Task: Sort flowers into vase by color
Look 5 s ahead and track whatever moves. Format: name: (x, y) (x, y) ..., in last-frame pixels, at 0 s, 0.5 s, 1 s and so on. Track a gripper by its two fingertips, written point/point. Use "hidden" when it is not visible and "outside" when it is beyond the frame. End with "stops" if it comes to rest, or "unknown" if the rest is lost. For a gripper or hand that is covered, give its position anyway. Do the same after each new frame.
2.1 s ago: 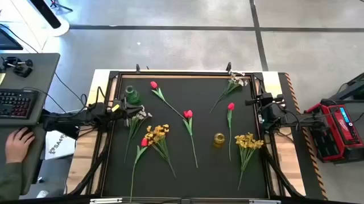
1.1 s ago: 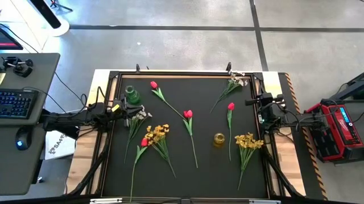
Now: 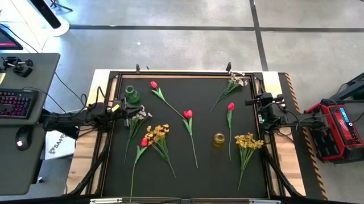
red tulip: (230, 129) (230, 129) (230, 129) (230, 129) (230, 129) (230, 129) (233, 122) (234, 106) (231, 114) (229, 113) (227, 112)
right gripper: (245, 102)/(245, 104) (243, 106)/(244, 108) (238, 109)/(240, 113) (229, 112)/(235, 119) (225, 118)/(234, 122) (228, 122)/(232, 123) (231, 120)/(234, 121) (230, 105)/(232, 106) (226, 116)/(228, 117) (224, 115)/(226, 115) (222, 113)/(225, 113)

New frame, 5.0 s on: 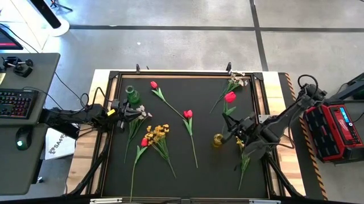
red tulip: (227, 112) (226, 110) (225, 108) (225, 107) (225, 109) (222, 114) (215, 122) (214, 125) (212, 122) stops
left gripper: (142, 112)/(142, 114) (142, 112)/(142, 114) (142, 112)/(142, 114) (142, 112)/(142, 114) (142, 112)/(142, 114) (142, 112)/(142, 114) (143, 112)/(143, 114) (143, 112)/(143, 113) (144, 112)/(144, 115) (143, 124)/(141, 133) (138, 135)/(129, 141)
right gripper: (222, 113)/(225, 113) (221, 110)/(224, 111) (221, 109)/(223, 109) (221, 107)/(223, 108) (221, 109)/(223, 110) (218, 114)/(221, 114) (213, 125)/(220, 121) (218, 134)/(222, 124) (227, 151)/(226, 139) (211, 172)/(211, 159) (196, 174)/(196, 161)

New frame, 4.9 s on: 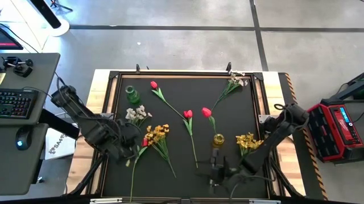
white flower bunch: (135, 127) (135, 127) (135, 127) (135, 127) (135, 124) (137, 116) (138, 107) (135, 94) (123, 73) (116, 65) (117, 66)
left gripper: (138, 135)/(129, 141) (138, 135)/(128, 140) (137, 136)/(126, 139) (135, 136)/(127, 138) (134, 133)/(129, 134) (135, 124)/(131, 125) (136, 115)/(133, 116) (134, 103)/(132, 104) (126, 84)/(127, 86) (122, 76)/(124, 77) (121, 75)/(123, 76)
right gripper: (196, 174)/(196, 162) (194, 172)/(195, 160) (192, 170)/(194, 158) (189, 165)/(192, 153) (187, 159)/(190, 147) (187, 160)/(190, 149) (188, 162)/(190, 150) (187, 161)/(189, 150) (185, 158)/(187, 148) stops

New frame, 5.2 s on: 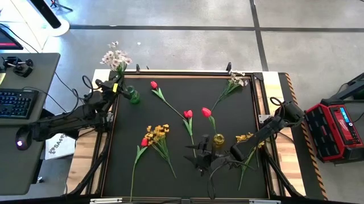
white flower bunch: (118, 66) (117, 67) (117, 75) (121, 79) (122, 81) (118, 80) (115, 79) stops
left gripper: (122, 75)/(123, 76) (122, 76)/(123, 78) (122, 81)/(123, 83) (121, 83)/(125, 89) (121, 85)/(126, 94) (121, 87)/(126, 99) (121, 89)/(127, 104) (137, 106)/(139, 116) (162, 120)/(160, 129) (164, 115)/(163, 127) (165, 113)/(165, 125)
right gripper: (183, 156)/(185, 146) (183, 156)/(185, 146) (183, 156)/(185, 146) (183, 157)/(184, 147) (183, 158)/(184, 147) (183, 159)/(184, 149) (183, 161)/(184, 150) (184, 161)/(185, 150) (186, 160)/(189, 151) (189, 159)/(195, 155) (192, 159)/(198, 157)

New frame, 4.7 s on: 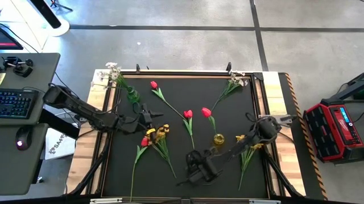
red tulip with open petals: (191, 135) (187, 137) (190, 154) (193, 160) (193, 160) (193, 160) (195, 160) (198, 159) (192, 163) (185, 167) (188, 164)
left gripper: (164, 114)/(164, 126) (166, 113)/(166, 124) (166, 112)/(167, 123) (166, 113)/(168, 123) (168, 115)/(169, 125) (168, 118)/(169, 127) (167, 121)/(167, 130) (166, 124)/(166, 134) (177, 143)/(173, 153) (188, 161)/(180, 172) (190, 159)/(183, 171)
right gripper: (192, 160)/(198, 157) (193, 159)/(197, 157) (200, 172)/(203, 170) (199, 176)/(205, 172) (194, 170)/(203, 164) (193, 165)/(198, 161) (196, 163)/(198, 161) (199, 162)/(201, 160) (193, 164)/(194, 162) (187, 167)/(187, 165) (188, 164)/(188, 162)

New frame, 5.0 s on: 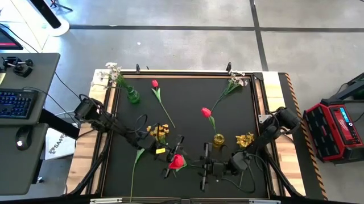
red tulip with open petals: (188, 164) (186, 165) (185, 161) (185, 157) (186, 153) (211, 154) (230, 146) (233, 131) (232, 126) (229, 124) (227, 120)
left gripper: (190, 159)/(183, 171) (187, 162)/(184, 167) (185, 155)/(184, 158) (184, 150)/(184, 153) (185, 148)/(184, 151) (182, 141)/(181, 152) (184, 142)/(182, 155) (185, 144)/(182, 157) (185, 145)/(181, 158) stops
right gripper: (188, 164)/(188, 162) (187, 167)/(188, 162) (190, 167)/(192, 157) (186, 163)/(189, 152) (184, 155)/(186, 149) (209, 156)/(210, 153) (224, 147)/(226, 145) (227, 130)/(229, 129) (225, 128)/(228, 125) (224, 129)/(227, 126) (221, 134)/(227, 127)

